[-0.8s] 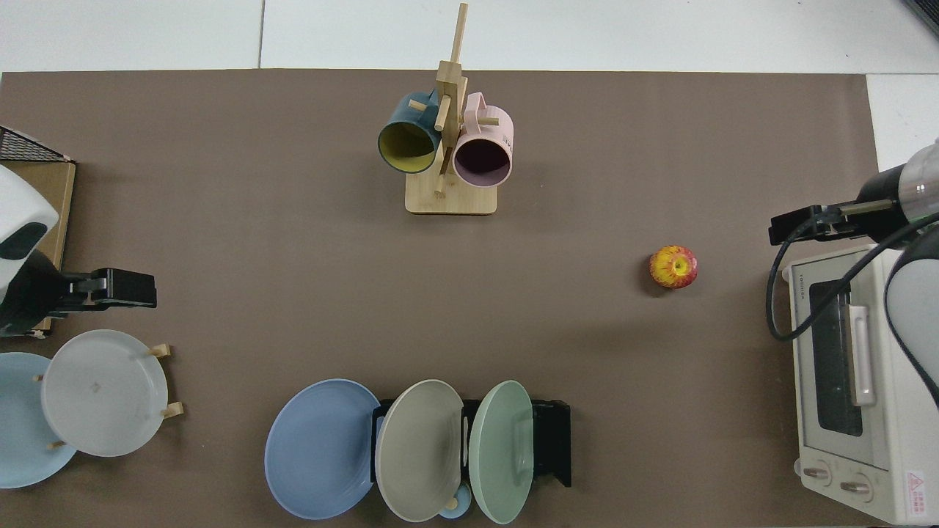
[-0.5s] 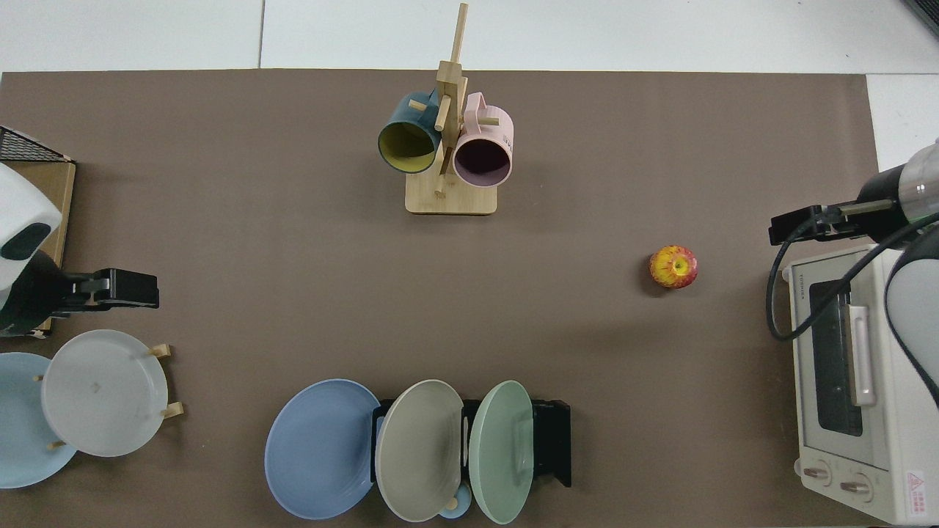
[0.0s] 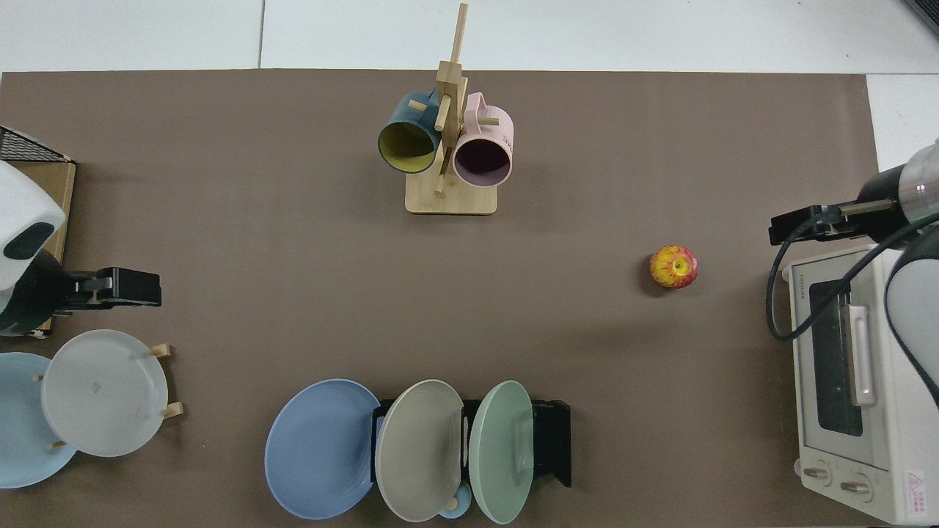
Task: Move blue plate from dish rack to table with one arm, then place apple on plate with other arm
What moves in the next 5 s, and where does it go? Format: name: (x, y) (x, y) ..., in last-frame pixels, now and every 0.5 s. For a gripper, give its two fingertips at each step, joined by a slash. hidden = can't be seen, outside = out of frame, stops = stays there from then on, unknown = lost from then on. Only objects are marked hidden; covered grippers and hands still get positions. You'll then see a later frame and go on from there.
blue plate: (323, 449) (323, 449) (323, 449) (323, 449) (323, 449) (323, 449) (323, 449) (322, 449) (305, 432) (309, 340) (383, 293)
robot's left gripper: (155, 298)/(72, 307) (161, 302)/(78, 310) (260, 361)/(181, 356) (282, 408)/(207, 406) (295, 428)/(225, 430) (304, 434)/(244, 435) (295, 441)/(253, 441) (282, 443)/(275, 443) (258, 440)/(252, 439) (242, 332)/(236, 333) (324, 290)/(318, 291)
robot's right gripper: (854, 231)/(779, 237) (854, 231)/(779, 237) (854, 231)/(779, 237) (841, 226)/(768, 234) (768, 230)/(707, 236) (727, 231)/(671, 236) (706, 245)/(653, 250) (698, 258)/(647, 263) (696, 265)/(646, 270) (689, 267)/(650, 270) (696, 251)/(655, 255)

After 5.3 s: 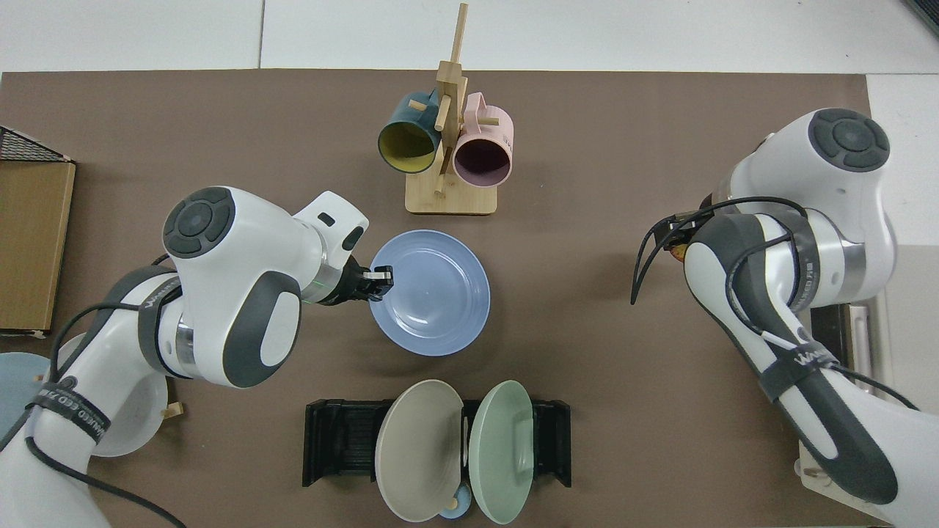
blue plate: (428, 292) (458, 305) (460, 312) stops
red-yellow apple: (693, 246) (717, 243) (709, 246) (678, 251) (597, 269) (516, 301) hidden (459, 324) stops
robot's left gripper: (380, 295)/(375, 296) (415, 307)/(411, 308) (421, 311)/(406, 313) (419, 300)/(368, 309) (305, 280)/(242, 285) (202, 280)/(132, 282) (153, 286)/(78, 286) (165, 287)/(90, 285) (147, 283)/(69, 281) (125, 253)/(45, 258) (126, 251)/(45, 257)
robot's right gripper: (713, 241)/(669, 245) (736, 239)/(689, 244) (733, 242)/(685, 247) (705, 248)/(658, 253) (618, 266)/(571, 268) (519, 309)/(474, 304) (469, 319)/(428, 311) (481, 329)/(440, 320) (497, 298)/(443, 282) (637, 237)/(576, 231) (774, 224)/(713, 226)

